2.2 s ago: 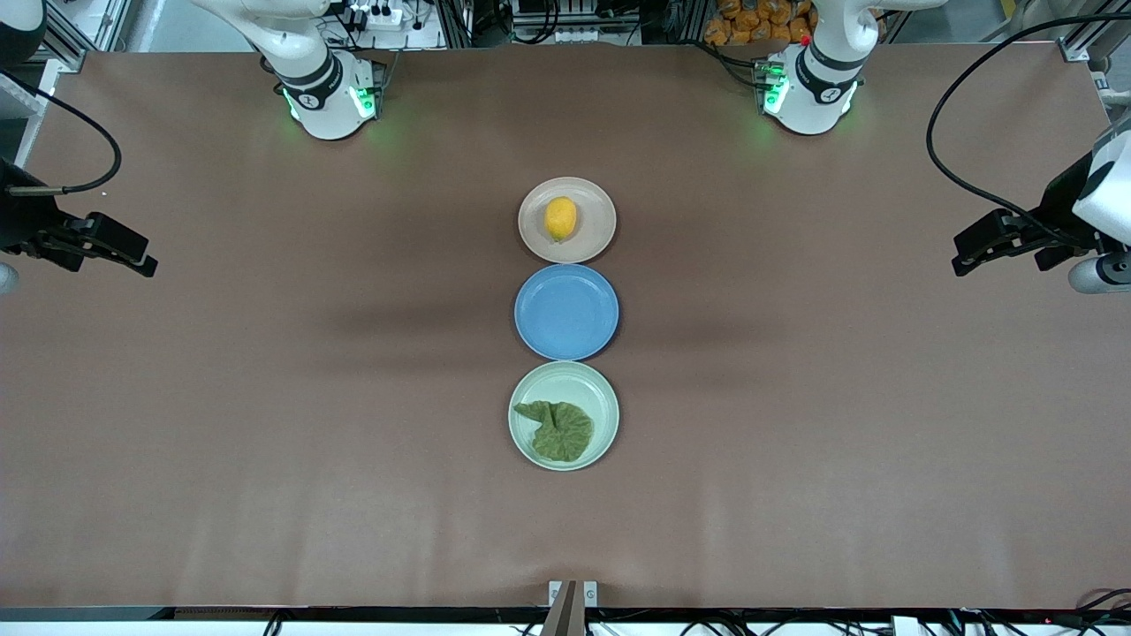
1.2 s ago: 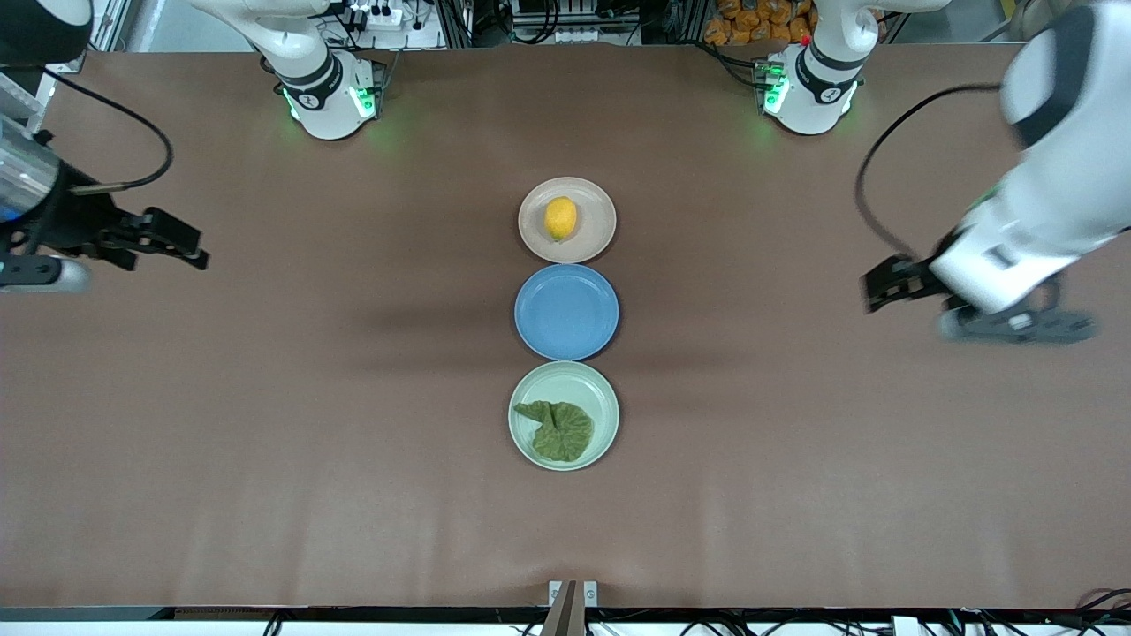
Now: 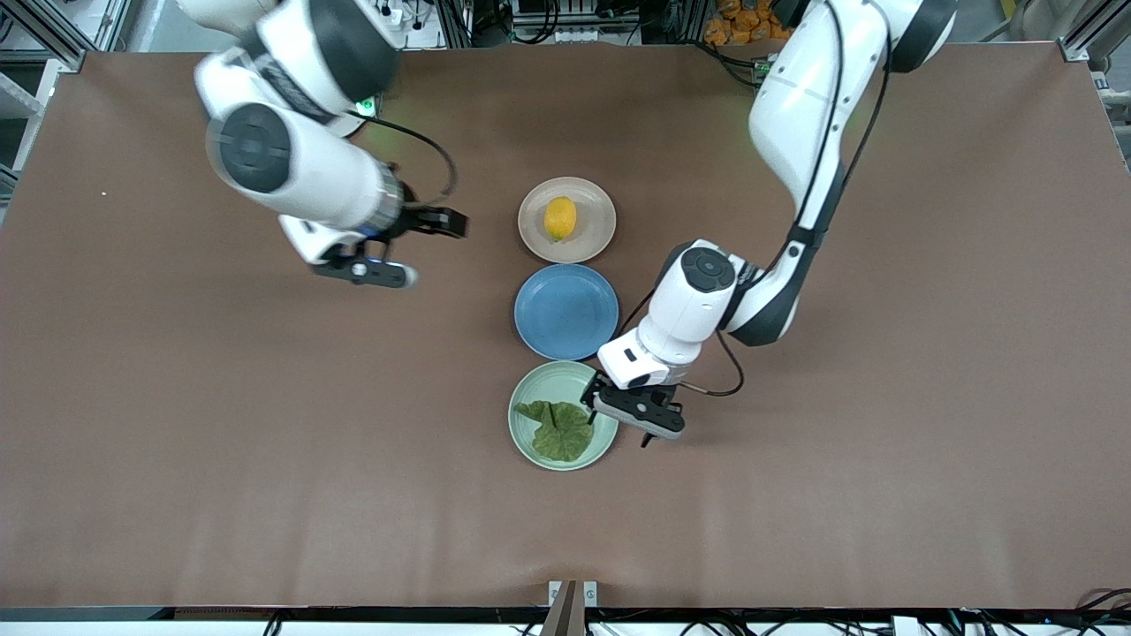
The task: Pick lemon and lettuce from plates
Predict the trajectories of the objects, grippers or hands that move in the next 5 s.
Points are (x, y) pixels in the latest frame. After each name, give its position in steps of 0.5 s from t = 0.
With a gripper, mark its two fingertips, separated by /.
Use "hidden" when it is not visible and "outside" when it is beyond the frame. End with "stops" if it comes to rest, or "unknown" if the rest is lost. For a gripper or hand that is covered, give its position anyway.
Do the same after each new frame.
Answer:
yellow lemon: (560, 217) (560, 217) (560, 217) (560, 217) (560, 217) (560, 217) (560, 218) (560, 221) (538, 245) (434, 298) (363, 330)
green lettuce leaf: (558, 429) (558, 429) (558, 429) (557, 429) (553, 429) (563, 434) (574, 433) (591, 429) (663, 445) (771, 441) (823, 432)
robot's left gripper: (592, 422)/(641, 442) (561, 413)/(606, 436) (551, 402)/(594, 424) (549, 397)/(589, 418) (561, 410)/(574, 417) (578, 422)/(585, 426) (590, 426)/(591, 427) (601, 401)/(602, 402) (676, 415)/(677, 415) (811, 420)/(812, 420) (834, 407)/(834, 407)
robot's right gripper: (398, 222)/(455, 230) (480, 222)/(530, 237) (529, 217)/(575, 231) (534, 214)/(577, 226) (540, 210)/(582, 221) (540, 211)/(581, 222) (547, 213)/(575, 221) (548, 216)/(575, 223) (524, 233)/(554, 241) (419, 304)/(451, 307) (343, 331)/(372, 333)

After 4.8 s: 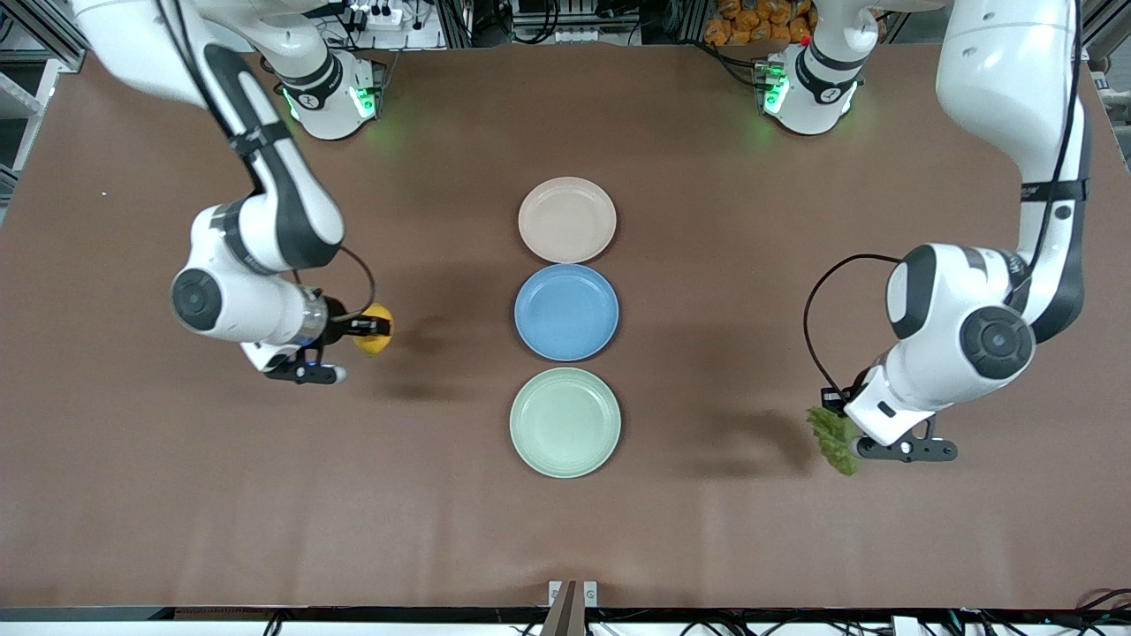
yellow lemon: (373, 329) (350, 334) (332, 340) stops
green lettuce leaf: (834, 438) (811, 425) stops
robot's left gripper: (841, 413)/(841, 413) (828, 405)/(834, 406) (819, 411)/(864, 411) (871, 421)/(933, 419) (937, 374)/(1007, 369) (963, 335)/(1036, 330) (984, 292)/(1060, 285) (996, 270)/(1073, 263) (997, 261)/(1073, 254) stops
robot's right gripper: (358, 328)/(388, 330) (337, 332)/(365, 335) (314, 338)/(342, 340) (301, 338)/(344, 340) (238, 326)/(286, 330) (168, 298)/(223, 302) (120, 270)/(182, 273) (89, 245)/(156, 248) (72, 246)/(143, 250) (60, 245)/(132, 251) (56, 246)/(128, 252)

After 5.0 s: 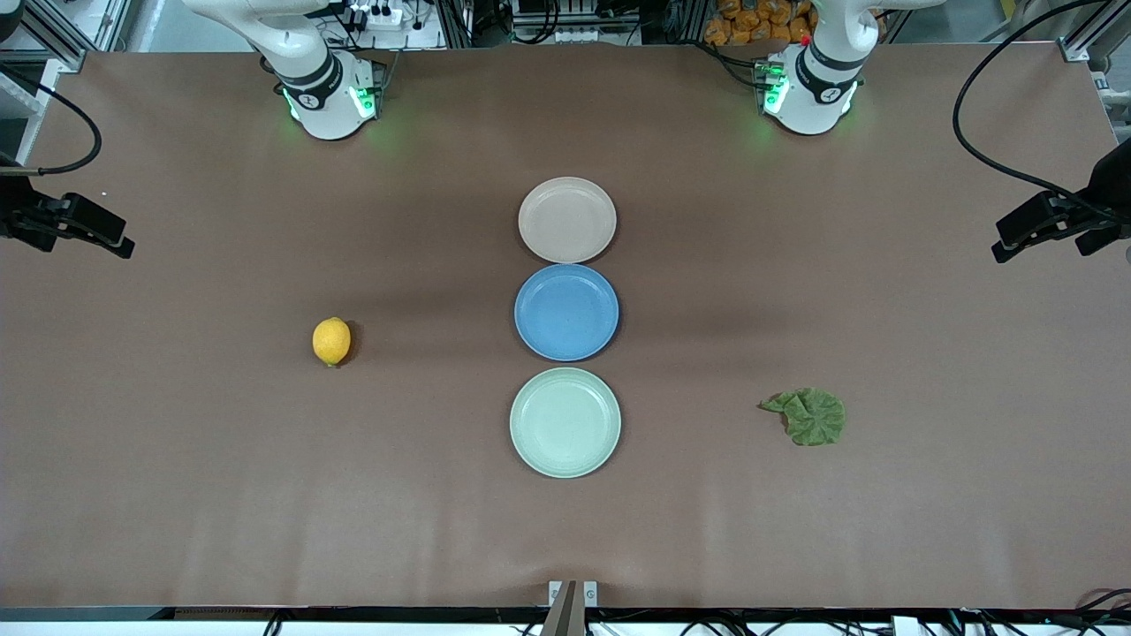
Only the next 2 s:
robot's right gripper: (57, 246)/(129, 252) (77, 241)/(150, 244) stops

